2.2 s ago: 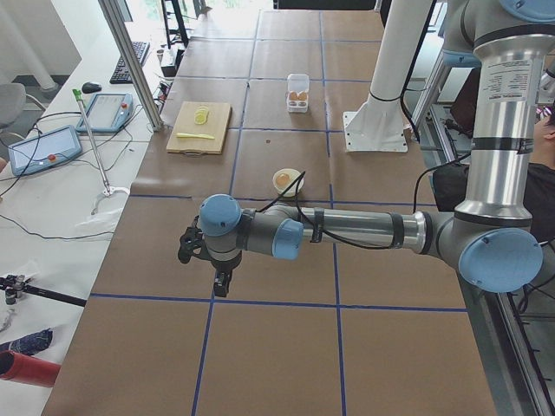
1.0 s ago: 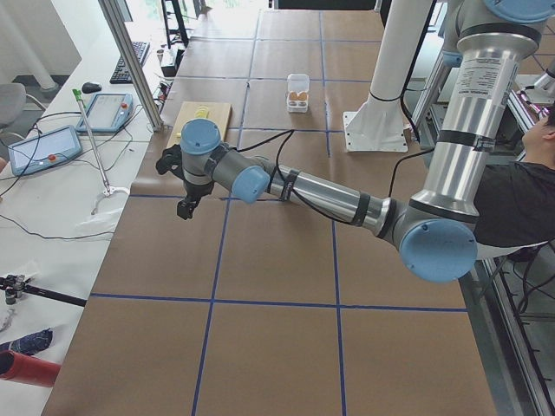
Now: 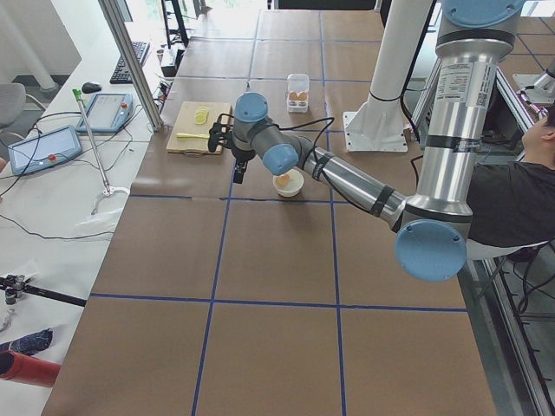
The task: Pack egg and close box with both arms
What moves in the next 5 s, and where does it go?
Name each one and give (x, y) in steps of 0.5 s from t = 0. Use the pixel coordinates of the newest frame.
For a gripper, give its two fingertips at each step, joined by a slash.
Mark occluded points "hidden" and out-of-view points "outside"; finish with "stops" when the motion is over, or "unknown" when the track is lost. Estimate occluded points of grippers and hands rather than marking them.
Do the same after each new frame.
robot's left gripper: (246, 181)/(250, 158) (272, 186)/(271, 166) (283, 181)/(281, 166) (283, 182)/(281, 167) (283, 185)/(281, 171) (283, 186)/(281, 172) (284, 188)/(282, 174) (285, 189)/(283, 175) stops

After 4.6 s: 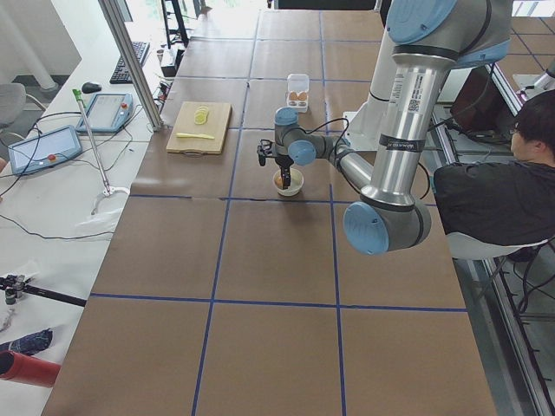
brown egg: (281, 181) (281, 182) (282, 180) (282, 169) (277, 142) (279, 123) (283, 110) (287, 99) (289, 100) stops
robot's left gripper: (285, 189)/(283, 177) (285, 189)/(283, 179) (284, 186)/(283, 178) (289, 181)/(287, 172) (285, 156)/(284, 147) (273, 117)/(274, 107) (286, 102)/(289, 92) (287, 96)/(291, 88) (288, 98)/(293, 90) (290, 101)/(295, 93) (288, 102)/(295, 87)

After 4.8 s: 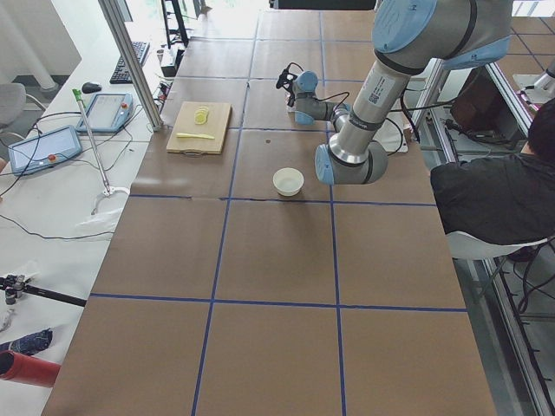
robot's left gripper: (290, 102)/(295, 91) (282, 99)/(291, 83) (275, 102)/(283, 85) (262, 100)/(271, 83) (237, 101)/(248, 86) (224, 110)/(237, 96) (222, 118)/(236, 104) (223, 131)/(238, 117) (209, 162)/(227, 148) (190, 220)/(209, 202) (184, 267)/(206, 245)
robot's right gripper: (272, 11)/(271, 6) (271, 10)/(271, 5) (268, 10)/(268, 6) (270, 30)/(271, 27) (283, 53)/(284, 52) (298, 73)/(298, 73) (297, 91)/(297, 91) (294, 100)/(294, 100) (283, 93)/(283, 91) (265, 64)/(265, 56) (261, 28)/(258, 20)

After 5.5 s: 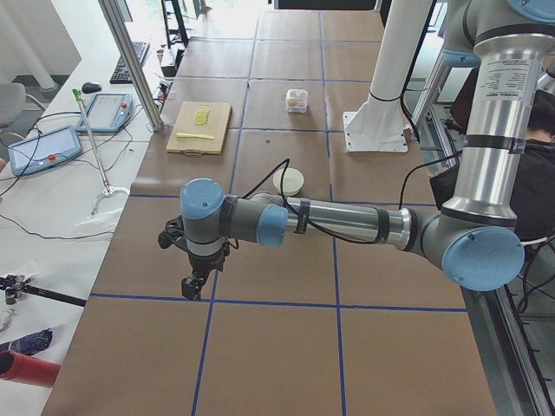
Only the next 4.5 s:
robot's left gripper: (196, 295)/(217, 270) (206, 305)/(226, 279) (225, 318)/(240, 288) (229, 311)/(241, 281) (229, 310)/(241, 280) (229, 311)/(241, 280) (229, 310)/(239, 279) stops

